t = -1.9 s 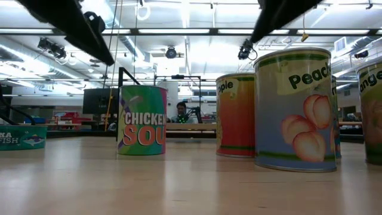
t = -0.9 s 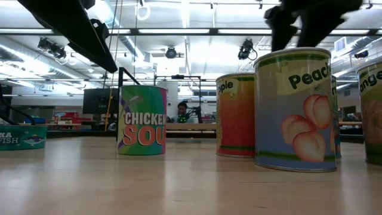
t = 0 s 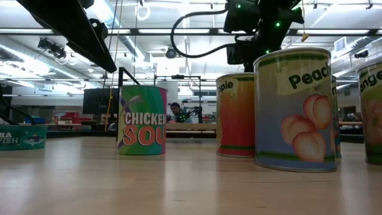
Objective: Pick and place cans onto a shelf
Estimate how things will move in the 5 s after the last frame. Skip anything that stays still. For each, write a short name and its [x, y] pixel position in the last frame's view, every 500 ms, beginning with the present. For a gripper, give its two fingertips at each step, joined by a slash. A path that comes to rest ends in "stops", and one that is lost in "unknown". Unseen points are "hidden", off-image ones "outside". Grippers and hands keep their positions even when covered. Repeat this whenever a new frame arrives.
oranges can: [380, 110] [380, 110] [380, 110] [380, 110] [380, 110] [380, 110] [381, 112] [379, 112] [358, 99] [299, 83] [249, 88]
robot's left gripper: [114, 72]/[102, 57] [114, 72]/[102, 57] [116, 69]/[104, 53] [119, 67]/[108, 49] [120, 67]/[109, 49] [120, 67]/[109, 49] [120, 67]/[110, 48] stops
robot's right gripper: [246, 101]/[244, 84] [247, 99]/[244, 82] [231, 66]/[227, 72] [288, 39]/[260, 58] [377, 38]/[321, 60] outside/[363, 61] outside/[381, 96] outside/[364, 101] outside/[360, 91] [300, 68]/[285, 68] [229, 72]/[232, 75]

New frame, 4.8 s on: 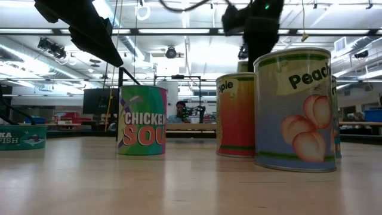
oranges can: [253, 85] [244, 92] [235, 99] [226, 106] [226, 106] [226, 106] hidden hidden hidden hidden hidden
robot's left gripper: [120, 65]/[109, 45] [117, 68]/[105, 50] [117, 69]/[104, 50] [117, 68]/[105, 49] [117, 68]/[105, 49] [117, 68]/[105, 49] [117, 68]/[105, 49] [111, 71]/[97, 53] [115, 69]/[104, 49] [119, 69]/[110, 50] [118, 69]/[109, 50]
robot's right gripper: [250, 78]/[250, 80] [210, 77]/[217, 79] [215, 97]/[224, 98] [218, 92]/[226, 89] [213, 86]/[212, 81] [218, 100]/[214, 90] [216, 100]/[214, 90] [220, 51]/[219, 49] [236, 34]/[226, 44] [304, 38]/[270, 51] [352, 73]/[307, 75]

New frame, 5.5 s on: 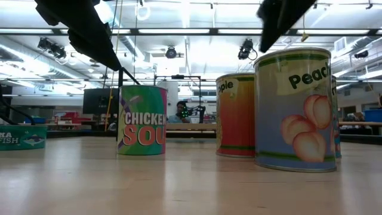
peaches can: [295, 110] [295, 110] [295, 110] [296, 109] [296, 107] [272, 65] [229, 13] [221, 62] hidden hidden hidden
robot's right gripper: [283, 34]/[263, 52] [314, 14]/[263, 48] [347, 55]/[287, 70] [341, 69]/[282, 79] [321, 88]/[272, 92] [303, 28]/[260, 48] outside/[225, 1] [217, 55]/[213, 56] [225, 97]/[223, 95] [230, 98]/[228, 95] [229, 87]/[227, 84]

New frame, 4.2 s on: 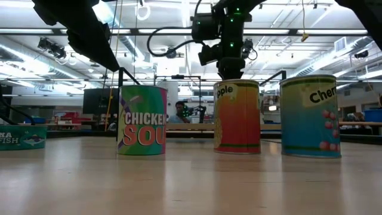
red pineapple can: [237, 116] [237, 116] [237, 116] [237, 116] [237, 116] [237, 116] [233, 117] [231, 117] stops
robot's right gripper: [227, 99]/[225, 97] [229, 94]/[227, 90] [225, 78]/[224, 76] [218, 45]/[207, 54] [235, 41]/[200, 46] [249, 88]/[214, 78] [248, 93]/[216, 89] [245, 101]/[216, 95] [260, 80]/[229, 79] [255, 97]/[235, 97] [237, 110]/[219, 110]

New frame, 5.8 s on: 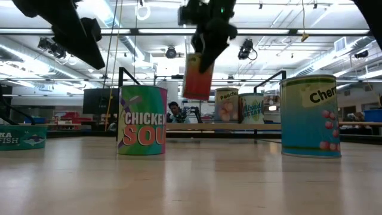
red pineapple can: [198, 77] [196, 101] [197, 103] [198, 105] [198, 105] [198, 105] [199, 105] [201, 105] [204, 105] [208, 105] [208, 105]
robot's left gripper: [101, 68]/[82, 41] [105, 72]/[89, 49] [103, 72]/[87, 51] stops
robot's right gripper: [200, 71]/[193, 71] [196, 95]/[192, 94] [197, 95]/[194, 95] [191, 94]/[195, 95] [190, 94]/[195, 95] [197, 95]/[190, 94] [196, 96]/[187, 93] [186, 92]/[193, 93] [189, 90]/[198, 90] [196, 92]/[208, 92] [200, 99]/[211, 99]

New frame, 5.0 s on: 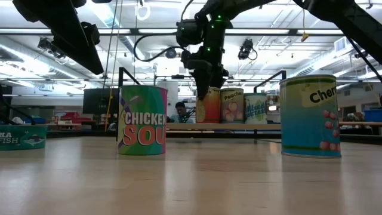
blue cherries can: [310, 116] [310, 116] [310, 116] [310, 116] [310, 116] [310, 116] [310, 116] [310, 116] [310, 117] [295, 110] [216, 41]
robot's left gripper: [100, 73]/[85, 49] [100, 73]/[85, 49] [100, 73]/[85, 49] [100, 74]/[85, 50] [100, 74]/[85, 50] [96, 75]/[78, 51] [78, 71]/[53, 46] [82, 68]/[59, 42] [83, 69]/[61, 43] [83, 69]/[61, 43] [111, 63]/[98, 51]
robot's right gripper: [200, 99]/[211, 99] [199, 99]/[201, 100] [203, 100]/[197, 99] [206, 96]/[200, 96] [210, 91]/[203, 89] [201, 68]/[197, 71] [226, 49]/[208, 59] [279, 83]/[246, 87] [319, 118]/[278, 115] [310, 121]/[278, 117] [218, 49]/[209, 49]

